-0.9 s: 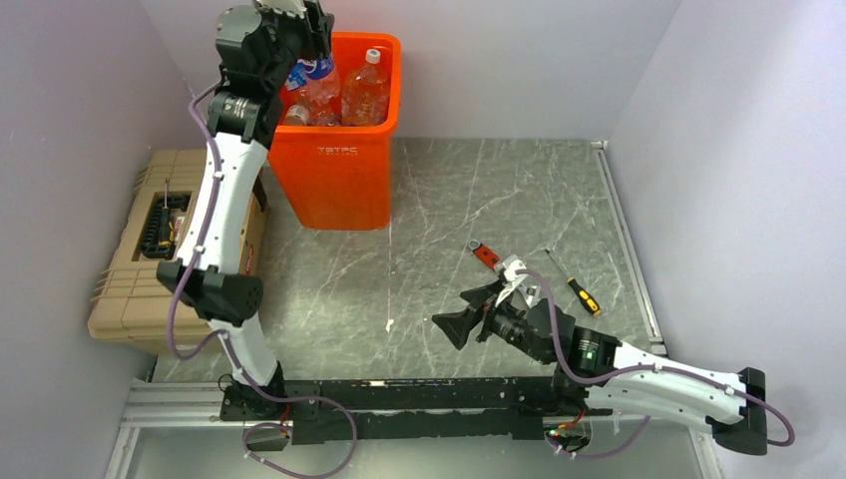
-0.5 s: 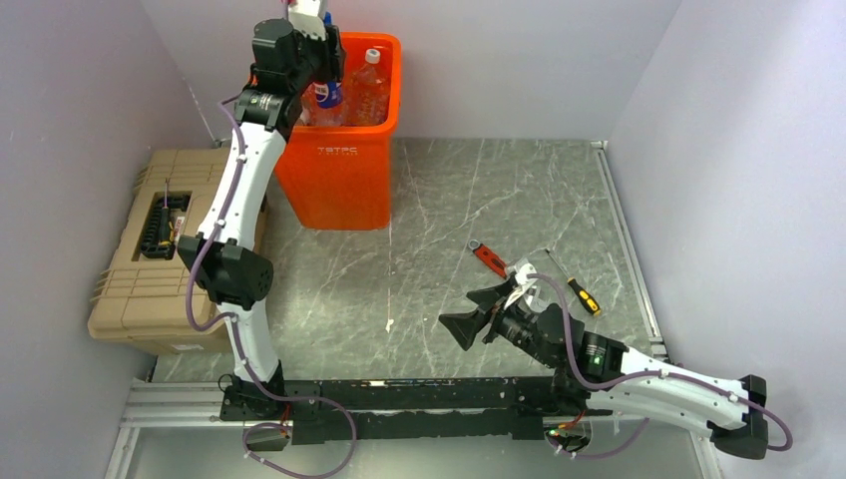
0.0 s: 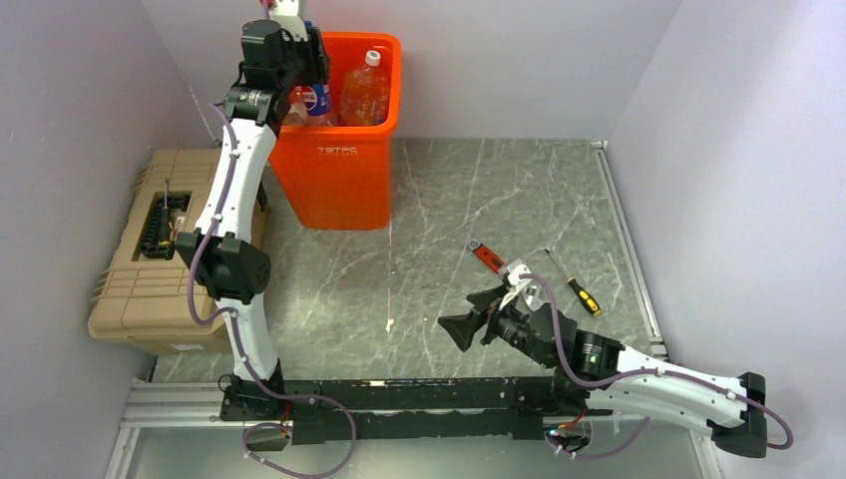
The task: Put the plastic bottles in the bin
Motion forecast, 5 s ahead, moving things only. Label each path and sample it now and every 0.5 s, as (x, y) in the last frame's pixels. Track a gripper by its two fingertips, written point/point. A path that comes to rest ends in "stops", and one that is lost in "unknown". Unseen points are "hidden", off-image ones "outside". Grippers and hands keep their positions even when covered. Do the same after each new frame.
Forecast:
Pepsi bottle with blue cap: (316, 81) (312, 79) (320, 83) (325, 86) (325, 86) (325, 86) (325, 86) (344, 82) (378, 77) stops
orange plastic bin: (328, 128) (328, 128) (328, 128) (328, 128) (328, 128) (328, 128) (328, 128) (351, 125) (389, 119) stops
blue-label bottle with white cap: hidden hidden hidden (292, 69) (292, 69) (292, 69) (292, 69) (309, 67) (340, 66) stops
large clear bottle with white cap: (366, 93) (366, 93) (366, 93) (366, 93) (366, 93) (366, 93) (366, 93) (383, 87) (413, 79) stops
robot's left gripper: (307, 60)/(330, 61) (300, 64)/(332, 66) (287, 64)/(330, 67) (226, 111)/(280, 115) (227, 174)/(276, 168) (198, 145)/(234, 121) (233, 123)/(254, 99) (282, 114)/(302, 98) (329, 117)/(350, 106) (259, 134)/(299, 125) (282, 224)/(319, 215)
robot's right gripper: (439, 317)/(467, 296) (439, 316)/(467, 296) (438, 313)/(466, 292) (443, 285)/(475, 267) (450, 266)/(484, 255) (448, 276)/(481, 267) (455, 278)/(487, 268) (452, 280)/(485, 270) (456, 277)/(489, 268) (459, 272)/(494, 264) (456, 261)/(497, 256)

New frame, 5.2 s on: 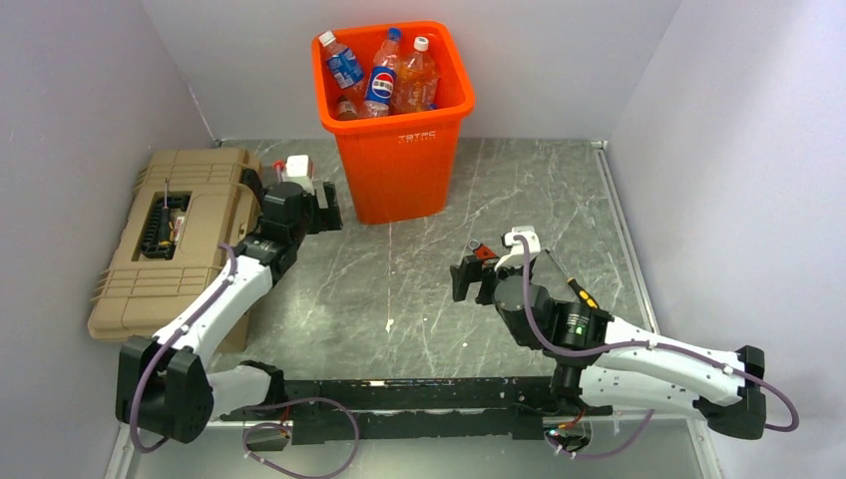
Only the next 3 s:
robot's left gripper: (297, 210)/(335, 209) (287, 238)/(323, 242) (266, 241)/(302, 240) (269, 242)/(305, 241) (268, 238)/(303, 237) stops
robot's right gripper: (453, 265)/(494, 260) (452, 270)/(493, 268) (464, 274)/(505, 275) (463, 267)/(505, 270) (477, 240)/(519, 248) (494, 196)/(532, 210) (555, 225)/(589, 241)

